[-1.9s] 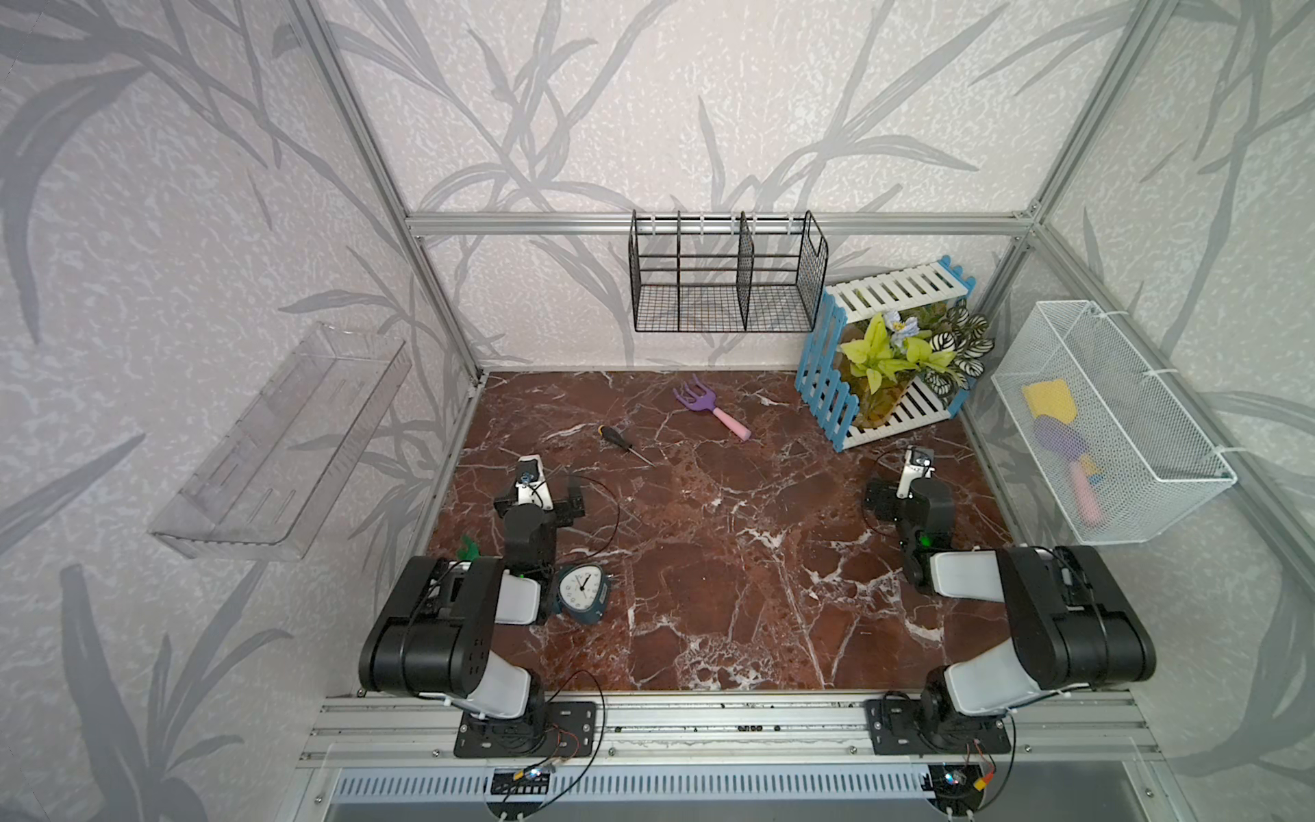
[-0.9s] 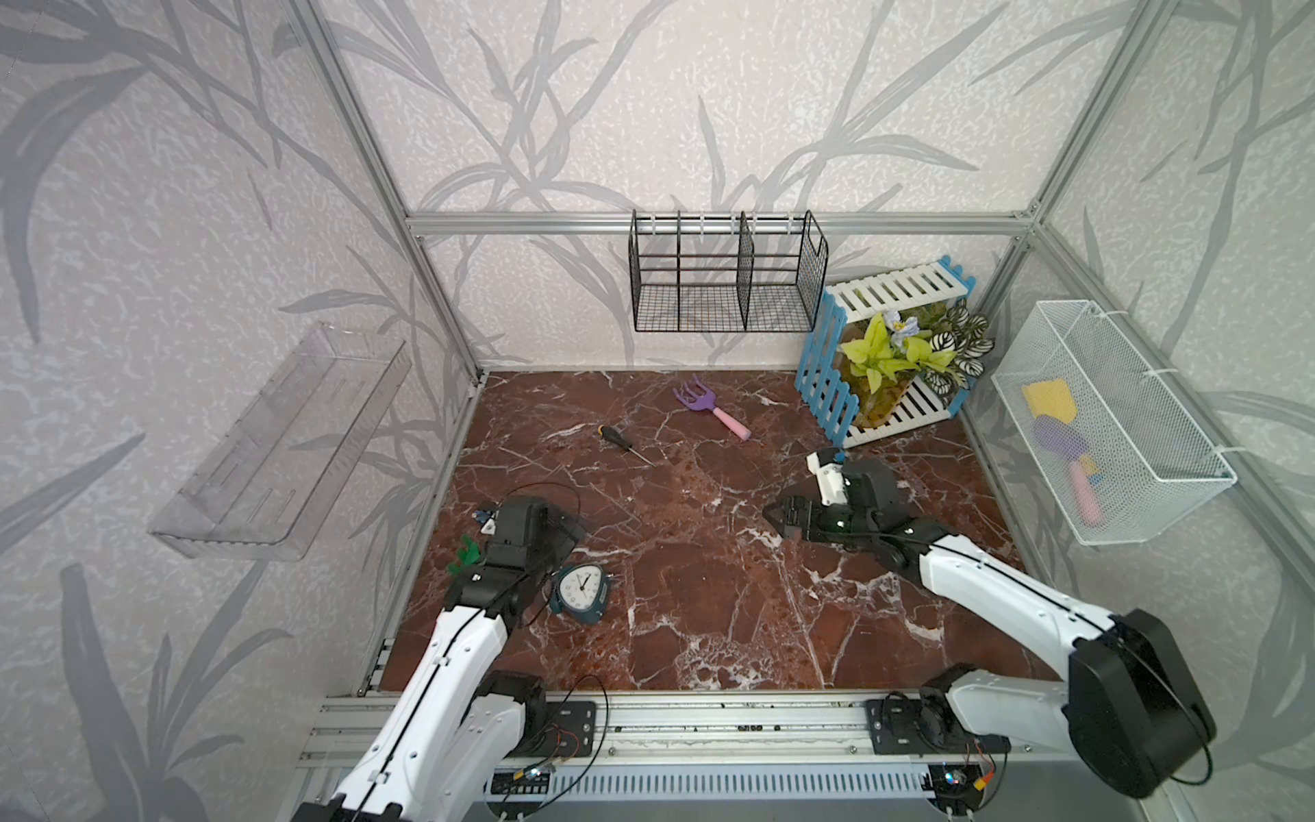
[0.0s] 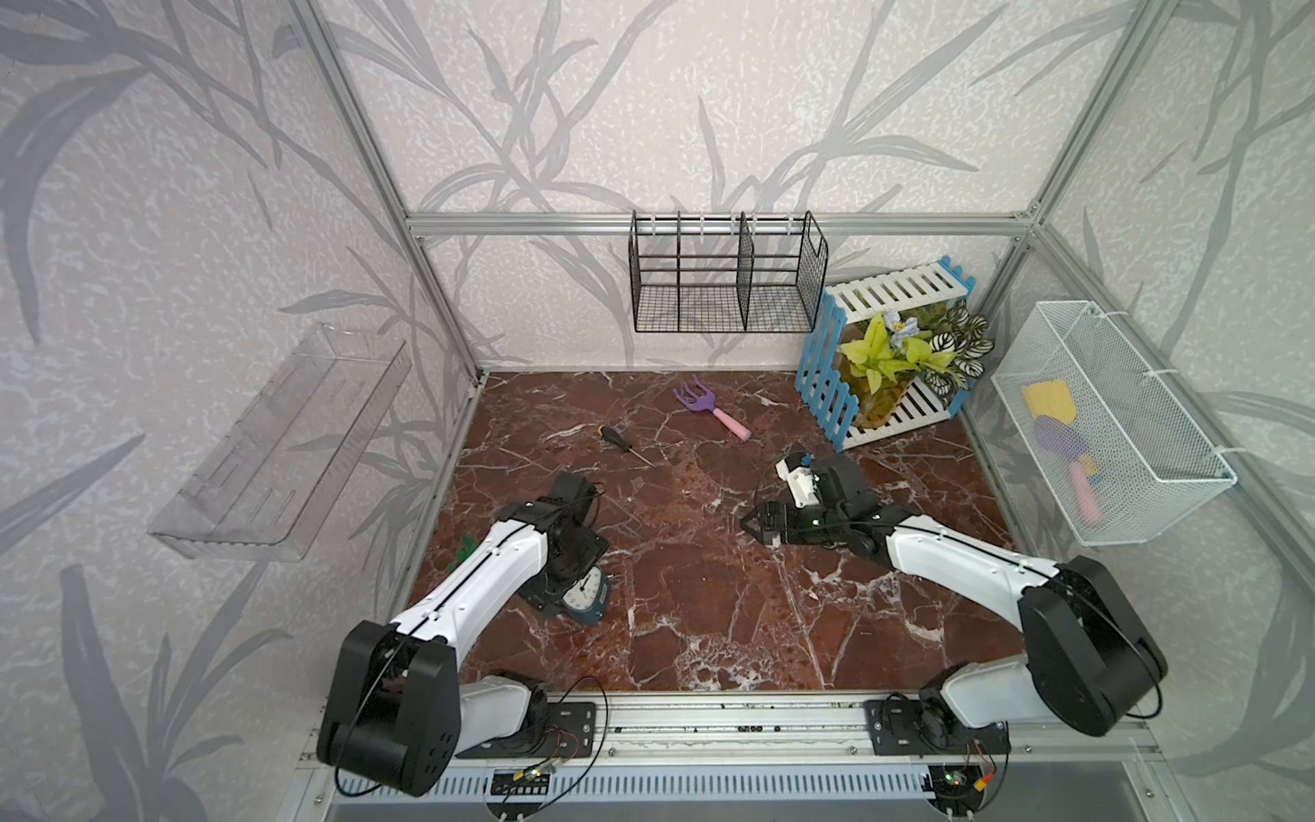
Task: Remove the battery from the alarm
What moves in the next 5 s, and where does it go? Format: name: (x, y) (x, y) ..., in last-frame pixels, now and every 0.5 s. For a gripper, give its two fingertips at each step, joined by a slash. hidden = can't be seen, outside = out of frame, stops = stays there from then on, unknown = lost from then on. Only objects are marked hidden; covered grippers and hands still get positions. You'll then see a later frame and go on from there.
teal alarm clock: (581, 592) (594, 593) (603, 594) (627, 557) (673, 495) (697, 481) (698, 475) (727, 466) (747, 462) (739, 478) (733, 479)
left gripper: (542, 598)/(596, 565) (555, 599)/(607, 563) (569, 602)/(619, 566) (607, 571)/(647, 537) (661, 516)/(688, 475) (680, 506)/(707, 460) (680, 502)/(705, 455) (612, 438)/(635, 442) (664, 485)/(679, 443) (684, 499)/(700, 454) (706, 496)/(724, 453)
right gripper: (742, 516)/(758, 538) (737, 513)/(753, 535) (733, 512)/(749, 532) (732, 506)/(748, 527) (723, 488)/(736, 514) (701, 469)/(709, 499) (699, 463)/(705, 494) (736, 456)/(736, 485) (756, 453)/(749, 474) (751, 459)/(745, 487) (747, 455)/(741, 487)

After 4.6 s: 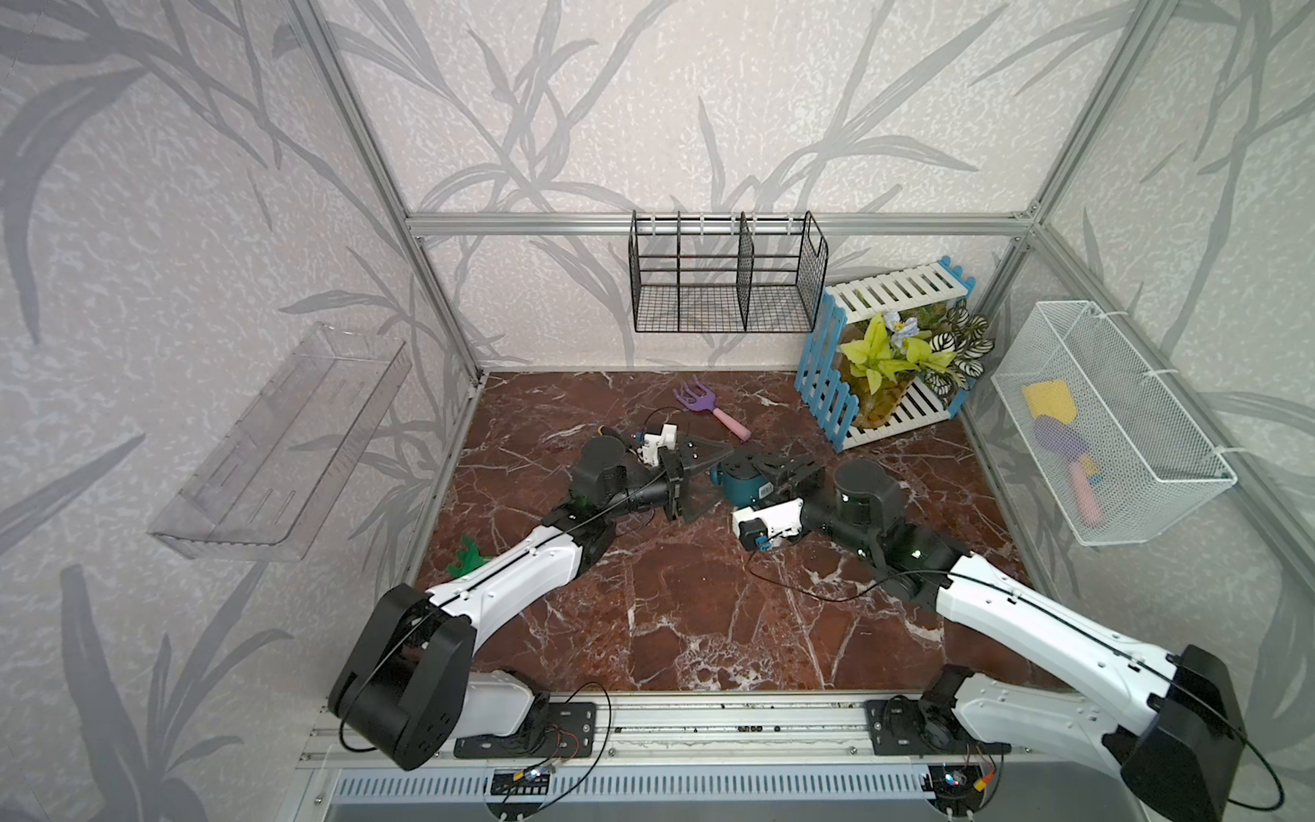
teal alarm clock: (738, 481) (732, 479) (732, 469) (694, 442) (698, 455) (697, 458) (695, 460) (694, 463) (696, 469) stops
black battery cover: hidden hidden hidden (707, 444) (712, 458) (711, 462) (709, 464) (709, 468) (710, 473) stops
left gripper: (688, 501)/(705, 456) (711, 495)/(729, 452) (715, 485)/(742, 440) (680, 452)/(678, 429) (688, 470)/(676, 447) (690, 475)/(676, 452) (689, 476)/(674, 454) (688, 480)/(674, 457) (690, 485)/(676, 462) stops
right gripper: (750, 460)/(744, 489) (746, 454)/(740, 487) (750, 448)/(742, 481) (777, 466)/(795, 499) (757, 462)/(764, 494) (741, 465)/(749, 495) (730, 468)/(738, 494) (721, 470)/(729, 492) (720, 477)/(726, 492) stops

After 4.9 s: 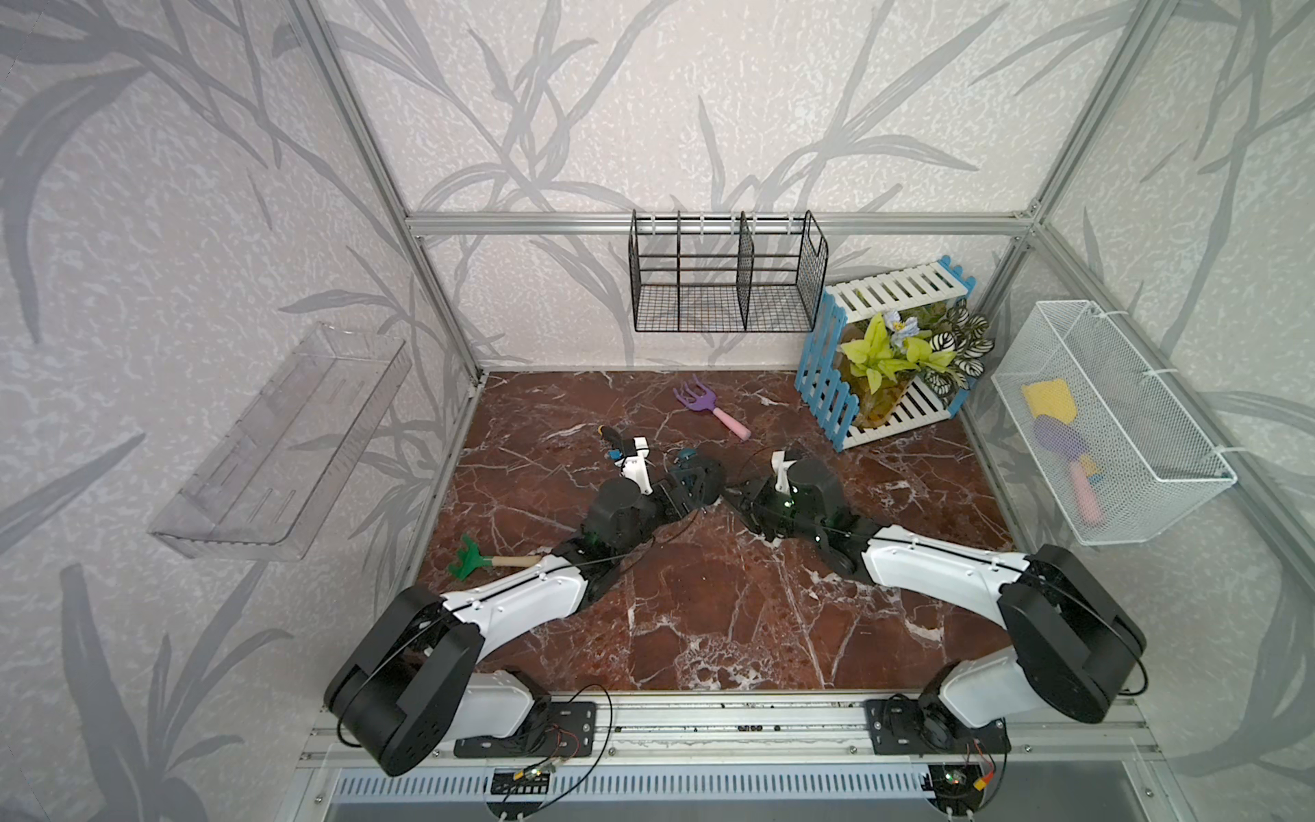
teal alarm clock: (697, 479) (699, 475) (689, 500) (694, 514) (621, 514) (559, 516) (552, 518) (555, 513) (593, 515) (618, 512) (609, 509)
black and yellow screwdriver: (621, 442) (621, 442) (621, 442) (621, 442) (621, 442) (621, 442) (621, 442) (626, 444) (698, 530) (736, 563) (736, 570)
black battery cover: (713, 483) (715, 481) (735, 535) (763, 557) (766, 559) (766, 559) (766, 559) (766, 559) hidden hidden hidden
small battery: hidden hidden (703, 510) (708, 520) (636, 518) (576, 516) (571, 518) (573, 511) (609, 516) (633, 512) (625, 509)
left gripper: (692, 495)/(678, 473) (694, 491)/(680, 469) (689, 517)/(677, 494) (695, 531)/(688, 504) (625, 530)/(607, 507) (568, 534)/(544, 511) (563, 536)/(538, 513) (565, 531)/(540, 508) (599, 532)/(579, 509) (623, 528)/(602, 506) (613, 525)/(593, 504)
right gripper: (721, 487)/(725, 497) (723, 483)/(727, 493) (749, 499)/(760, 513) (757, 521)/(771, 535) (726, 494)/(740, 512) (637, 450)/(654, 470) (630, 451)/(646, 472) (631, 449)/(644, 466) (696, 525)/(706, 539) (729, 555)/(738, 567) (723, 555)/(720, 567)

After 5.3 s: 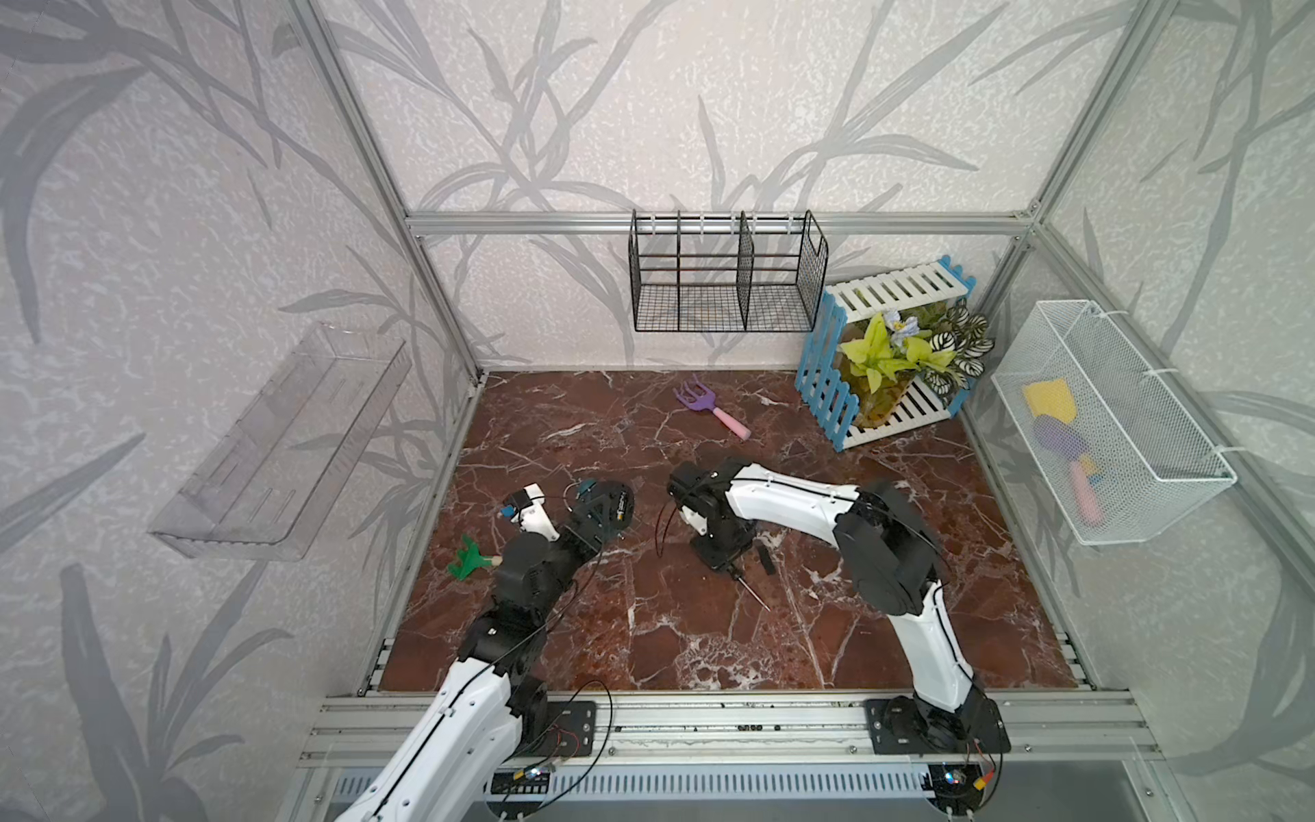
teal alarm clock: (604, 508) (612, 503) (653, 478) (696, 442) (681, 417) (672, 407) (663, 406) (651, 408) (651, 414) (651, 419) (655, 429)
black and yellow screwdriver: (736, 573) (751, 547) (808, 437) (788, 414) (771, 386) (749, 382) (736, 386) (725, 390) (724, 385) (715, 386) (730, 397)
small battery: (621, 508) (628, 503) (668, 478) (714, 445) (698, 417) (690, 406) (681, 404) (670, 405) (669, 410) (670, 415) (675, 425)
left gripper: (608, 524)/(588, 503) (615, 520)/(595, 499) (654, 495)/(636, 473) (695, 454)/(678, 437) (683, 425)/(663, 413) (676, 415)/(655, 405) (668, 415)/(647, 404) (657, 418)/(637, 406) (657, 424)/(636, 412) (658, 429)/(637, 417) (663, 437)/(642, 425)
right gripper: (719, 555)/(711, 567) (735, 527)/(730, 538) (806, 427)/(820, 431) (802, 398)/(815, 403) (783, 370)/(798, 375) (757, 365)/(771, 371) (739, 373)/(753, 378) (726, 381)/(740, 386) (728, 373)/(741, 381) (714, 375)/(728, 381) (737, 385)/(749, 391)

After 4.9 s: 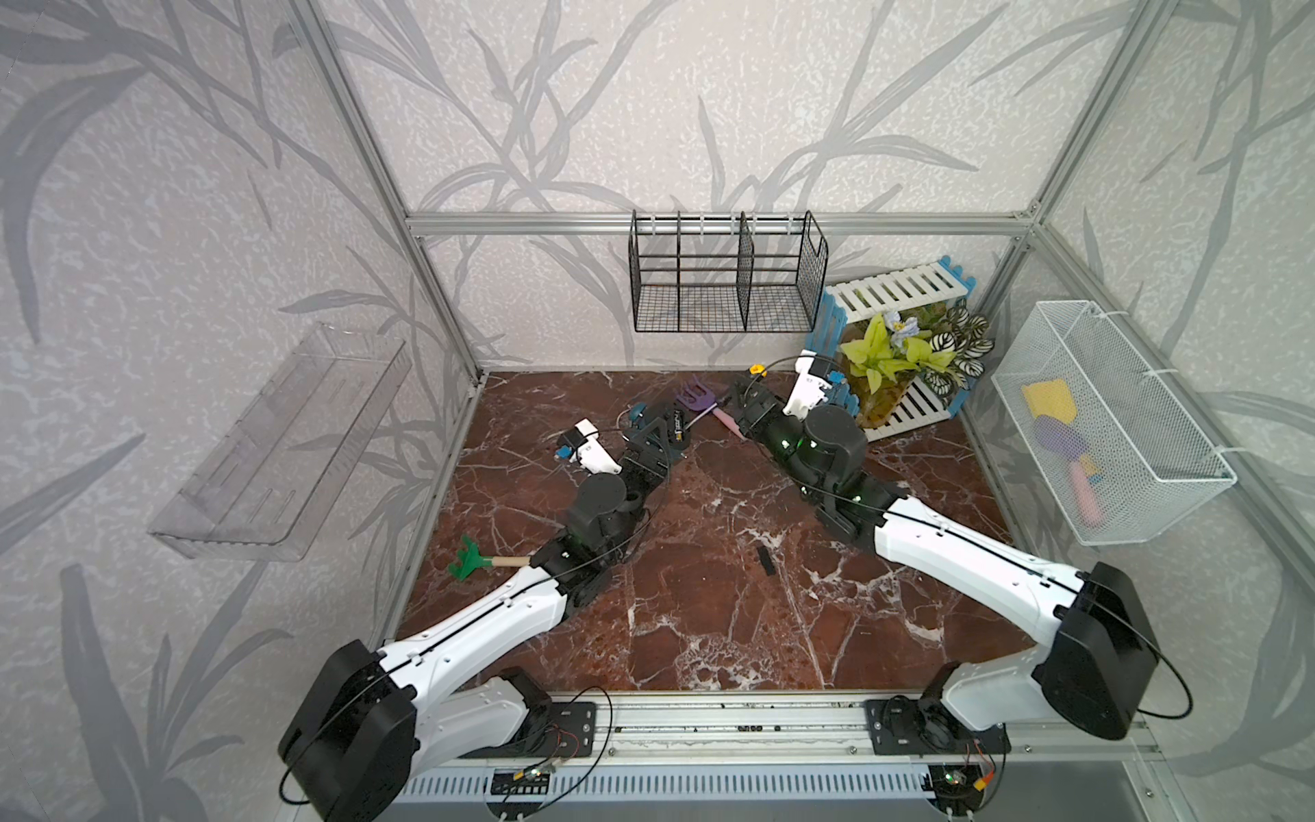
black and yellow screwdriver: (729, 395) (733, 406) (703, 395) (729, 411) (719, 397) (721, 403) (720, 406) (700, 399) (724, 407) (694, 386) (725, 405)
right gripper: (736, 382)/(748, 388) (740, 395)/(753, 403) (697, 382)/(713, 388) (740, 401)/(752, 409) (721, 384)/(736, 393) (726, 391)/(739, 399) (727, 397)/(740, 404) (697, 391)/(710, 396) (730, 398)/(742, 404) (690, 374)/(705, 382) (734, 395)/(746, 403)

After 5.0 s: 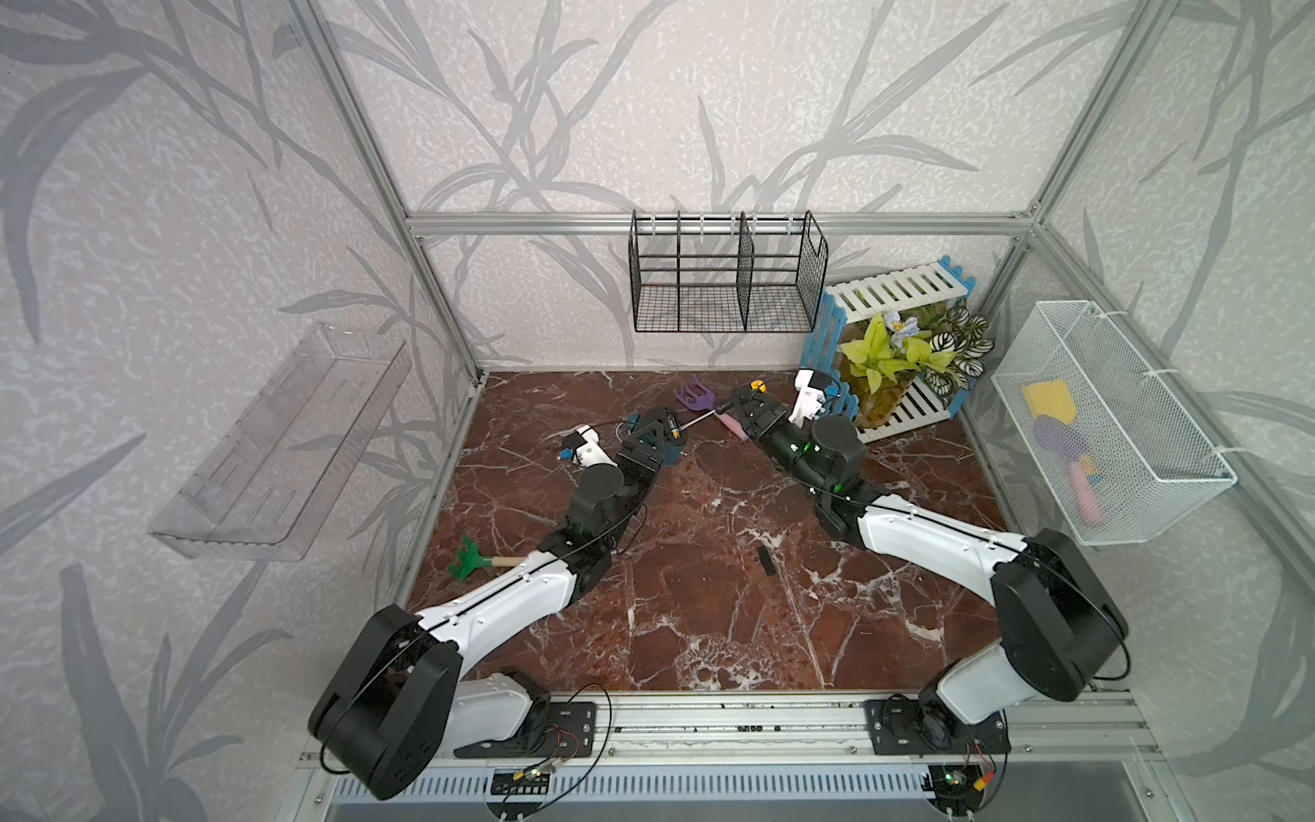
teal alarm clock: (653, 438) (647, 429) (656, 435) (653, 436) (652, 473) (668, 504) (666, 518) (662, 525) (646, 555) (655, 563) (661, 561)
black and yellow screwdriver: (725, 405) (701, 382) (719, 399) (719, 401) (762, 456) (792, 524) (798, 547) stops
small battery: (672, 427) (668, 419) (676, 424) (674, 425) (672, 472) hidden hidden (703, 516) (705, 504) stops
left gripper: (660, 448)/(639, 436) (653, 440)/(633, 427) (662, 445)/(641, 431) (660, 446)/(639, 432) (658, 487)/(639, 468) (678, 518)/(665, 495) (676, 533)/(667, 508) (672, 538)/(664, 513) (657, 569)/(641, 546) (661, 571)/(647, 545) (669, 567)/(655, 541)
right gripper: (734, 395)/(746, 403) (699, 370)/(711, 378) (724, 389)/(737, 397) (723, 390)/(736, 399) (758, 452)/(770, 459) (786, 511)/(798, 512) (790, 534)/(805, 534) (787, 538)/(804, 538) (785, 527)/(803, 531) (754, 522)/(777, 536) (750, 539)/(769, 556)

